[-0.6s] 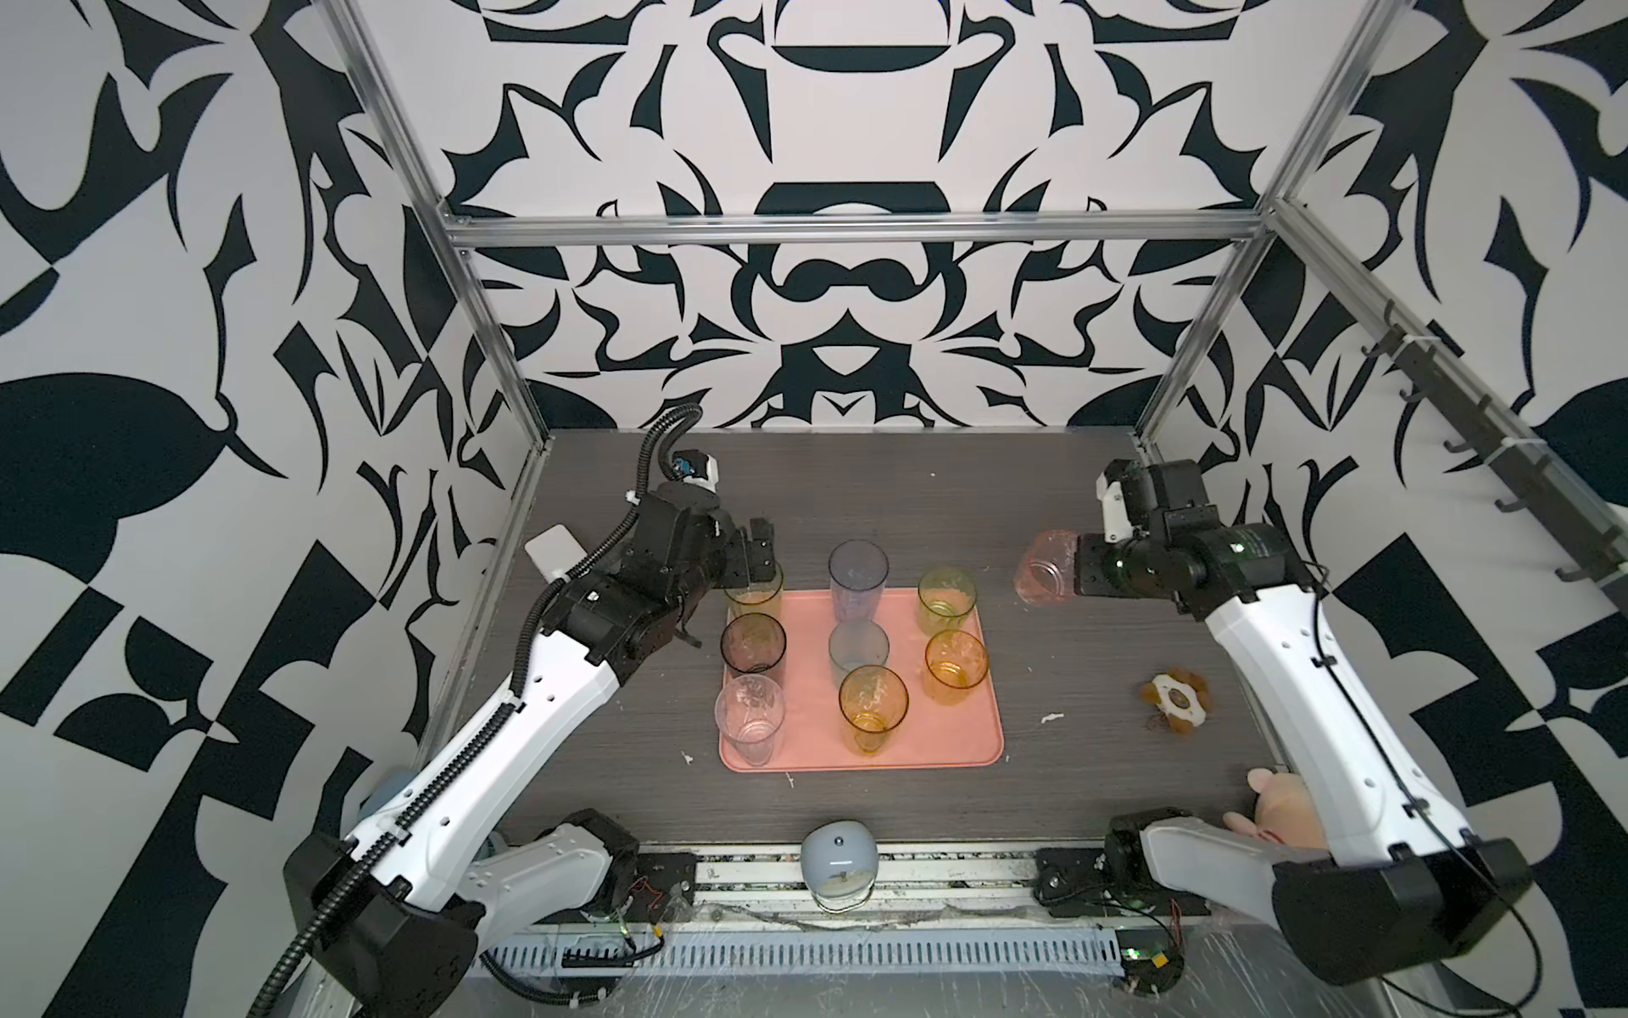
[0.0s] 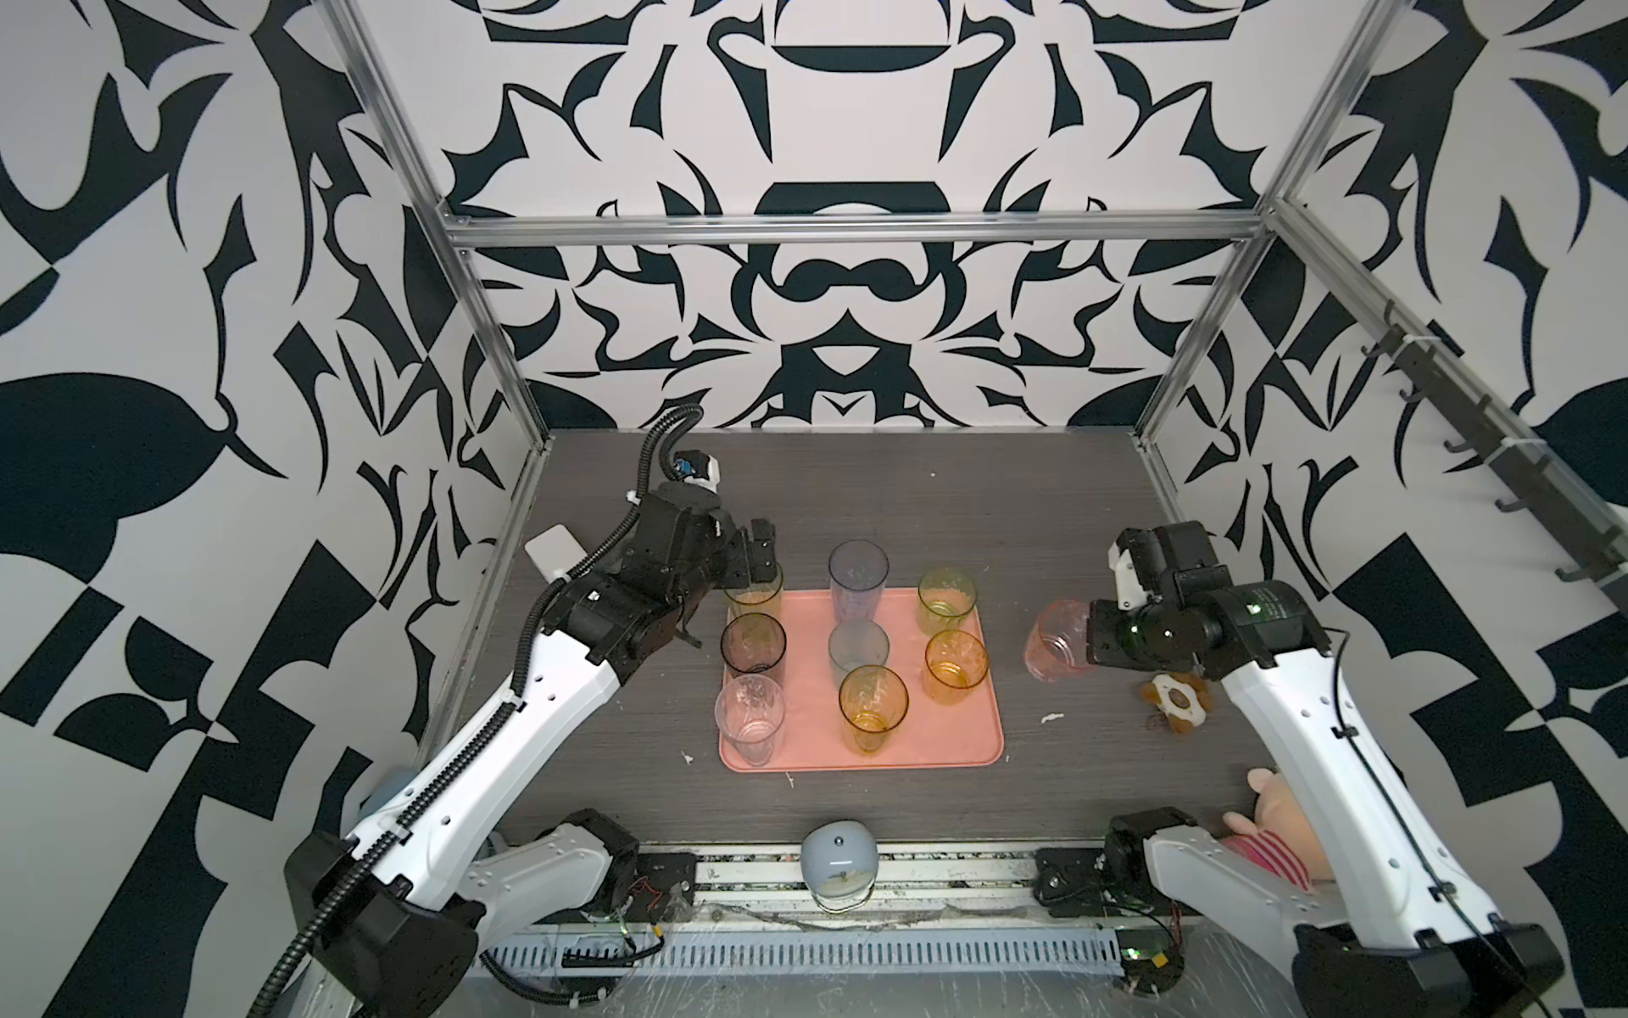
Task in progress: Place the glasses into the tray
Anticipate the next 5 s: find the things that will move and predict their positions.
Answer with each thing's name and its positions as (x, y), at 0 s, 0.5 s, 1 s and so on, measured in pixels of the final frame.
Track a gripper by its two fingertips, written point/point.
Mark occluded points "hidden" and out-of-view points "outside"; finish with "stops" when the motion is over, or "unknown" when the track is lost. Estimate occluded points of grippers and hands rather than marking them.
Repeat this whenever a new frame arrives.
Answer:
pink translucent glass: (1058, 639) (1028, 680) (997, 720) (979, 718) (964, 720) stops
robot's left gripper: (701, 533)/(772, 531) (704, 538)/(774, 535) (707, 542)/(777, 538) (712, 544)/(781, 540) (712, 544)/(781, 540) (710, 545)/(780, 541) (702, 545)/(773, 540) (643, 529)/(720, 519) (573, 544)/(647, 527) (540, 582)/(607, 558) (571, 586)/(635, 570)
robot's right gripper: (1100, 642)/(1100, 642) (1074, 690)/(1074, 690) (1040, 724)/(1040, 724) (1016, 720)/(1016, 720) (998, 721)/(998, 721) (988, 717)/(995, 717) (969, 695)/(998, 695) (959, 647)/(1003, 639) (1006, 570)/(1078, 567) (1036, 571)/(1102, 574) (1031, 584)/(1094, 585)

